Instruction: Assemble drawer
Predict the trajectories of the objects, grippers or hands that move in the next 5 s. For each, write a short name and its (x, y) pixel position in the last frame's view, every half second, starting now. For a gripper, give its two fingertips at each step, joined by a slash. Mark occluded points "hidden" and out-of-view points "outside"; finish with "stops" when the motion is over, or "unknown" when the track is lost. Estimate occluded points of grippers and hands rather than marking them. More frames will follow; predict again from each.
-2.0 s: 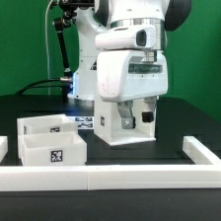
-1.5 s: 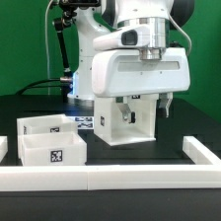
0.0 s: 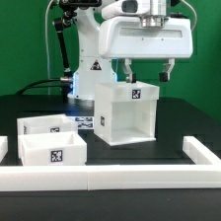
white drawer housing: (126, 113) (126, 113) (126, 113) (126, 113) (123, 113) (123, 113) (127, 118) (131, 123) (140, 128) (147, 132) (149, 132)
gripper: (135, 82)/(162, 81) (131, 78)/(158, 78) (131, 90)/(156, 88) (134, 92)/(155, 91) (144, 92)/(146, 91) (144, 92)/(146, 91) (146, 94)/(148, 94) (157, 100)/(159, 100) (162, 105)/(164, 105) (176, 109)/(178, 109) (179, 107)/(181, 107)

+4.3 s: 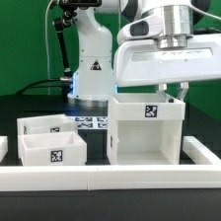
white drawer housing: (146, 132) (148, 133) (151, 131) (153, 130) (155, 128) (159, 127) (167, 128) (170, 132) (175, 134) stops
gripper: (175, 108)/(177, 108) (177, 108)/(179, 108) (184, 108)/(187, 107) (182, 105)/(185, 105) (179, 103)/(181, 102) (174, 102)/(176, 101) (177, 101)/(178, 100) (179, 106)/(180, 105) (186, 106)/(188, 105) (176, 108)/(193, 100) (146, 74)/(176, 58)

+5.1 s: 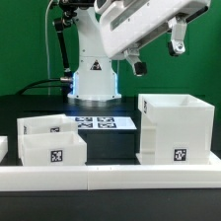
gripper: (143, 72)/(173, 55) (127, 73)/(168, 62) (111, 75)/(152, 70) (79, 82)/(116, 82) (78, 89)/(114, 86) (58, 105)/(93, 101) (52, 126)/(86, 122) (56, 138)/(89, 134) (58, 152)/(90, 148) (66, 152)/(83, 150) (74, 151)/(76, 151)

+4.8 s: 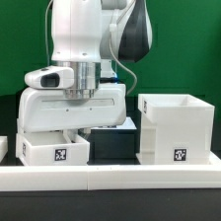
white drawer with knob: (54, 150) (54, 150) (59, 145) (69, 145) (79, 145) (95, 146) (104, 146) (115, 147) (114, 148) (113, 149) (111, 150)
gripper: (74, 151)/(76, 151) (74, 151)/(76, 151) (77, 146)/(79, 146) (82, 145)/(83, 144) (80, 143)/(80, 142) (83, 142)/(83, 141) (89, 142)/(89, 142) (103, 143)/(102, 143) (99, 145)/(99, 144) (103, 146)/(103, 145) (99, 147)/(98, 146)

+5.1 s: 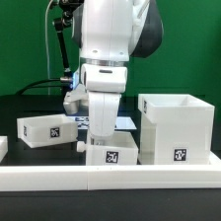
white drawer with knob: (110, 151) (109, 151) (104, 151) (112, 152) (115, 154) (121, 154) (122, 154) (126, 154) (131, 154) (135, 154) (137, 154)
gripper: (98, 146)/(98, 146) (97, 146)/(96, 145) (90, 146)/(90, 145) (99, 148)/(98, 147) (99, 150)/(99, 149) (105, 150)/(105, 149) (107, 151)/(106, 150) (110, 150)/(110, 150) (116, 151)/(115, 150) (122, 150)/(122, 150) (122, 150)/(121, 149)

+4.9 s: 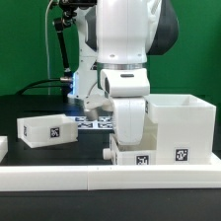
white drawer with knob: (137, 154) (137, 154) (137, 154) (137, 154) (137, 154) (137, 154) (138, 154) (145, 153) (152, 153) (157, 153) (162, 153)
gripper: (122, 150)/(122, 150) (124, 150)/(121, 142) (120, 133)/(115, 123) (99, 135)/(97, 124) (83, 153)/(80, 140) (97, 158)/(94, 143) (109, 157)/(107, 142) (117, 157)/(114, 142) (124, 157)/(120, 142) (123, 157)/(119, 142) (134, 157)/(125, 144)

